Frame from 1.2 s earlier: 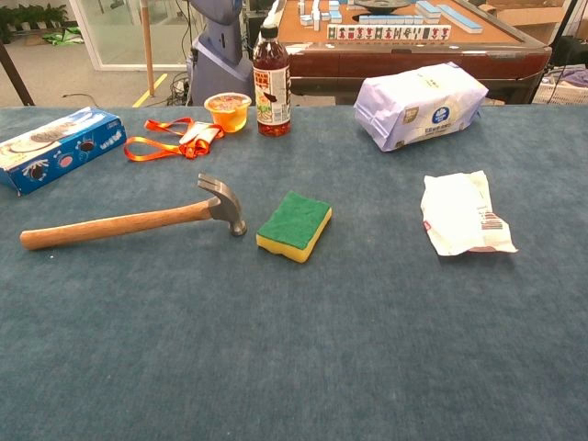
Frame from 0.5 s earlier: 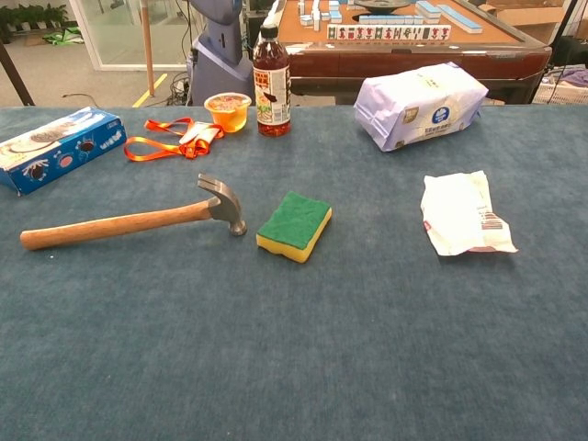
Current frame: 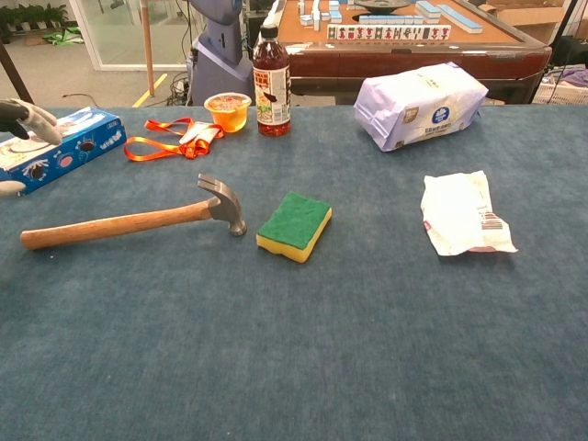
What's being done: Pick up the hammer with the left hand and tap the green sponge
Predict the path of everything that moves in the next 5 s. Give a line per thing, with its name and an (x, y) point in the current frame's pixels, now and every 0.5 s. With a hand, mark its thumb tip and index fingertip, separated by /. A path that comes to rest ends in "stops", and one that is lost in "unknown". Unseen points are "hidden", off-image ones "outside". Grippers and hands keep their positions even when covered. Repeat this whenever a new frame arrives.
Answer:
wooden-handled claw hammer: (141, 220) (141, 220) (141, 220) (141, 220) (141, 220) (141, 220) (140, 221) (139, 218) (140, 207) (151, 178) (172, 148)
left robot hand: (25, 186)/(61, 142) (91, 211)/(119, 176) (125, 225)/(150, 193) (144, 233)/(165, 204) (157, 239)/(175, 211) (164, 237)/(178, 210) (167, 228)/(178, 208) (168, 223)/(178, 206) (174, 213)/(183, 205) (186, 183)/(198, 188) (204, 153)/(220, 157)

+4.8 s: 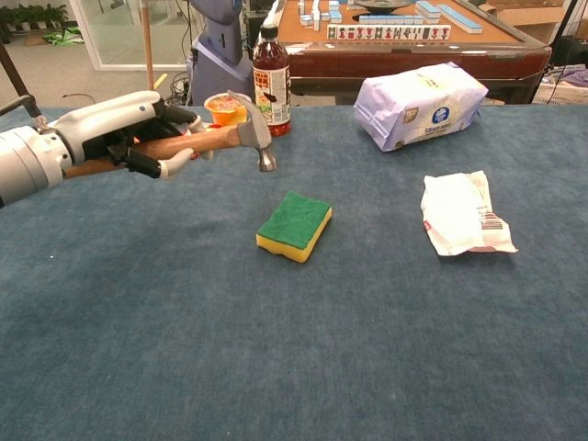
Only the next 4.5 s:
wooden-handled claw hammer: (162, 149) (188, 148) (190, 177) (192, 162) (196, 152) (195, 157) (153, 171) (125, 190) (123, 236) (123, 236)
left robot hand: (193, 151)/(210, 156) (220, 157)/(236, 158) (228, 193)/(242, 188) (229, 173)/(244, 173) (233, 161)/(248, 163) (231, 167)/(247, 171) (186, 180)/(189, 190) (161, 199)/(170, 201) (129, 192)/(155, 134) outside

